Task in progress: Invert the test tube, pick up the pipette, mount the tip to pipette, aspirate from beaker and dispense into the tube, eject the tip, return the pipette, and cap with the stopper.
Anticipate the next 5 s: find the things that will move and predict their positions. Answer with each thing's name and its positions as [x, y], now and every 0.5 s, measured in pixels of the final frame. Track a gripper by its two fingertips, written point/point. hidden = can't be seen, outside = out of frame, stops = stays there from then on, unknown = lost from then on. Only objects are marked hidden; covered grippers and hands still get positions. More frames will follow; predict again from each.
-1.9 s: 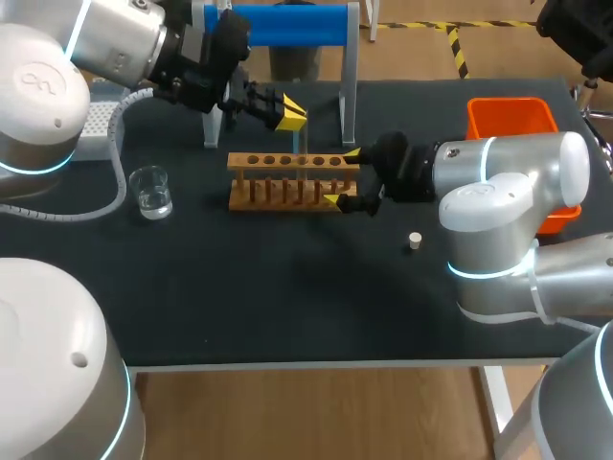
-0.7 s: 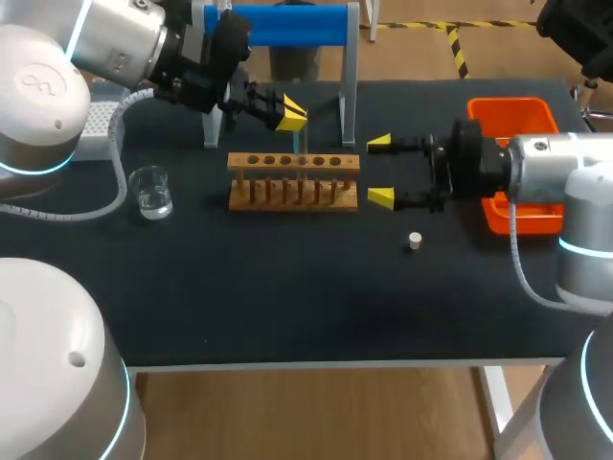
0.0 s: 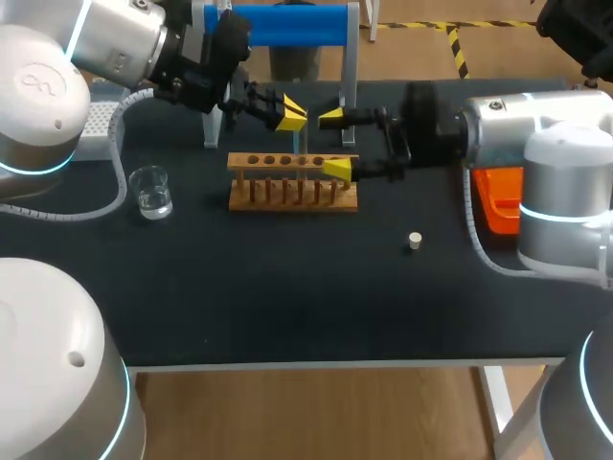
translucent blue pipette tip: [296, 140] [296, 140] [296, 140] [296, 140] [296, 141] [296, 141] [336, 150] [387, 162] [450, 180] [483, 193] [490, 196]
robot's left gripper: [305, 118]/[305, 121] [305, 118]/[305, 121] [305, 118]/[305, 121] [305, 118]/[305, 121] [305, 118]/[305, 121] [306, 119]/[306, 122] [304, 105]/[306, 134] stops
robot's right gripper: [319, 164]/[315, 125] [305, 163]/[302, 123] [292, 163]/[289, 123] [283, 160]/[280, 124] [281, 146]/[279, 134] [281, 140]/[281, 137] [303, 148]/[303, 145] [374, 166]/[373, 163] [440, 183]/[439, 180] [471, 194]/[470, 191] [475, 200]/[474, 197]

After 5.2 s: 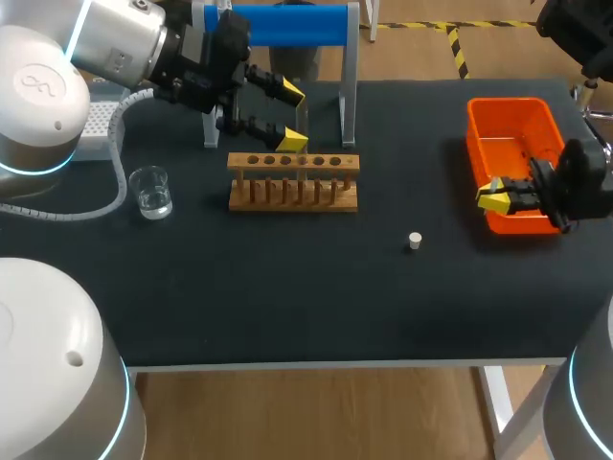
robot's left gripper: [304, 101]/[307, 139] [302, 99]/[306, 137] [214, 70]/[233, 104] [176, 60]/[207, 86] [177, 58]/[217, 76] [189, 52]/[233, 63] [197, 45]/[244, 54] [198, 39]/[245, 44] [200, 35]/[247, 38] [208, 32]/[246, 33] [209, 31]/[241, 33]

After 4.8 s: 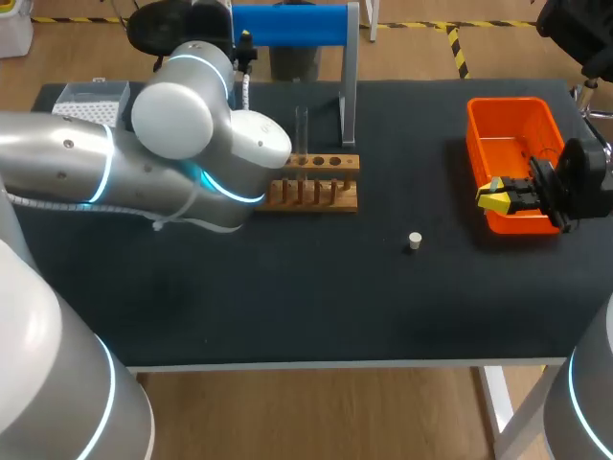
robot's left gripper: [207, 31]/[241, 33] [211, 30]/[241, 32] [210, 25]/[244, 27] [218, 25]/[237, 26] [218, 25]/[236, 26] [217, 25]/[236, 25] [218, 26]/[237, 27] [219, 26]/[237, 26] [221, 25]/[233, 26] [216, 5]/[228, 6] outside

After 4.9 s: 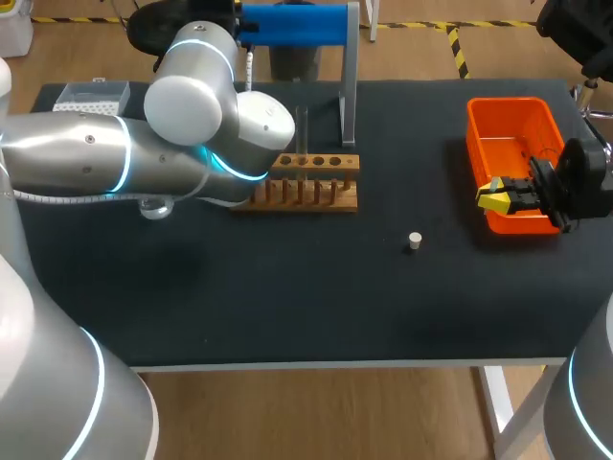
white and blue pipette: hidden [232, 25] [231, 23] [224, 25] [232, 28] [247, 45] [276, 61] [312, 70] [327, 72] [343, 74] [349, 74]
robot's left gripper: outside outside outside outside/[233, 2] outside/[250, 6] [254, 17]/[260, 26] [288, 32]/[293, 42] [325, 37]/[329, 47] [347, 46]/[350, 56] [360, 38]/[364, 48] [363, 34]/[367, 44]

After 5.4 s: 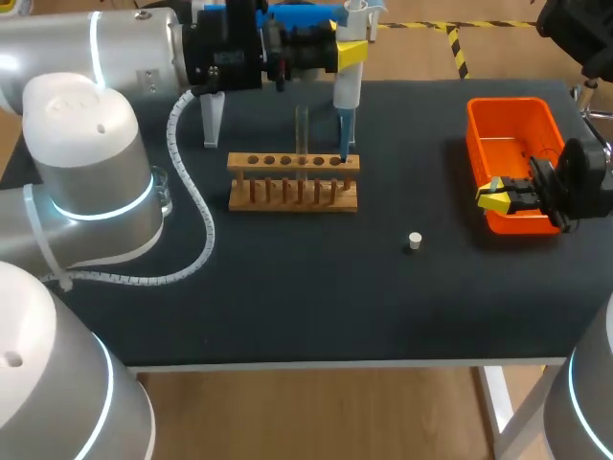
translucent blue pipette tip: [490, 196] [490, 196] [490, 196] [490, 196] [490, 196] [490, 196] [489, 197] [474, 196] [436, 192] [401, 187] [393, 188]
white and blue pipette: [349, 74] [349, 74] [336, 75] [327, 75] stops
robot's left gripper: [363, 34]/[367, 44] [363, 34]/[367, 44] [352, 37]/[355, 48] [341, 40]/[344, 51] stops
robot's right gripper: [476, 199]/[474, 196] [476, 199]/[474, 196] [476, 199]/[474, 196] [476, 199]/[474, 196] [476, 199]/[474, 196] [476, 199]/[474, 196] [476, 199]/[474, 196] [461, 201]/[459, 198] [421, 196]/[420, 193] [383, 191]/[382, 188] [378, 193]/[377, 190]

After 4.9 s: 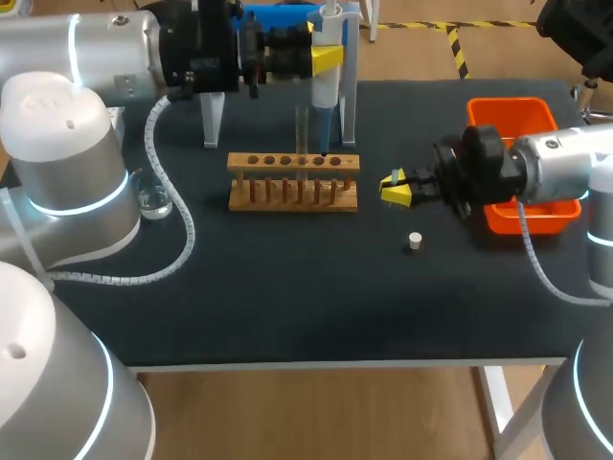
translucent blue pipette tip: [393, 188] [393, 190] [382, 190] [362, 189] [348, 190] [338, 189] [330, 187] [325, 186] [322, 184] stops
robot's right gripper: [378, 193]/[377, 190] [378, 194]/[377, 191] [369, 195]/[368, 192] [348, 193]/[347, 189] [334, 193]/[333, 191] [324, 194]/[323, 191] [316, 189]/[315, 186] [310, 188]/[310, 186] [307, 189]/[307, 186] stops

